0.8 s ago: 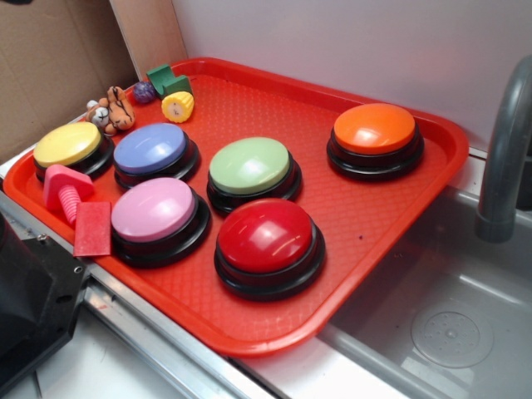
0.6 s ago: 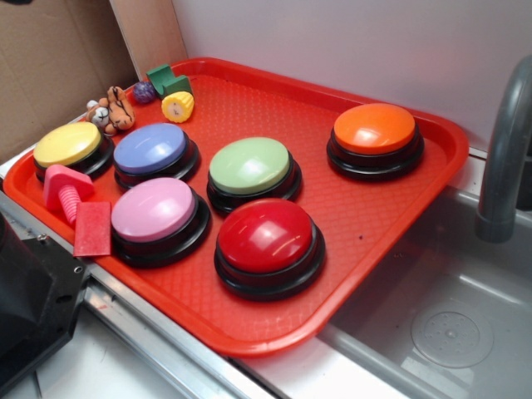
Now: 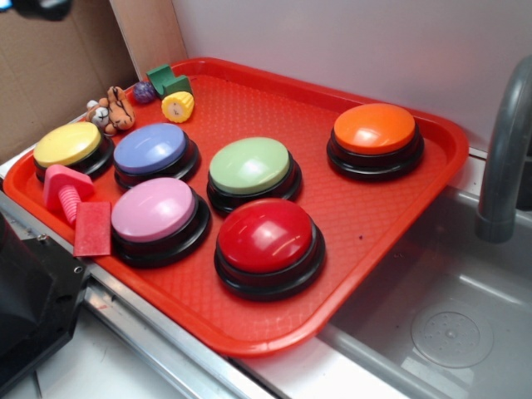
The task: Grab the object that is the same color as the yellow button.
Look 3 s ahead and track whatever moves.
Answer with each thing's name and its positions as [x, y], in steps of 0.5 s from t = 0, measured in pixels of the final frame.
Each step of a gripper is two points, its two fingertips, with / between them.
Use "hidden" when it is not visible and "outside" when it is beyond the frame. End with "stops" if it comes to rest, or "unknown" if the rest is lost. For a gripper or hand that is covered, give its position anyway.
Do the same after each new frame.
yellow toy corn piece: [178, 106] [178, 106] [178, 106] [178, 106] [179, 106] [176, 96] [180, 76]
robot's right gripper: [18, 20]/[66, 24] [83, 53]/[142, 51] [125, 79]/[179, 71] [152, 114]/[202, 107] [168, 121]/[212, 113] [167, 115]/[204, 108] [176, 91]/[216, 87]

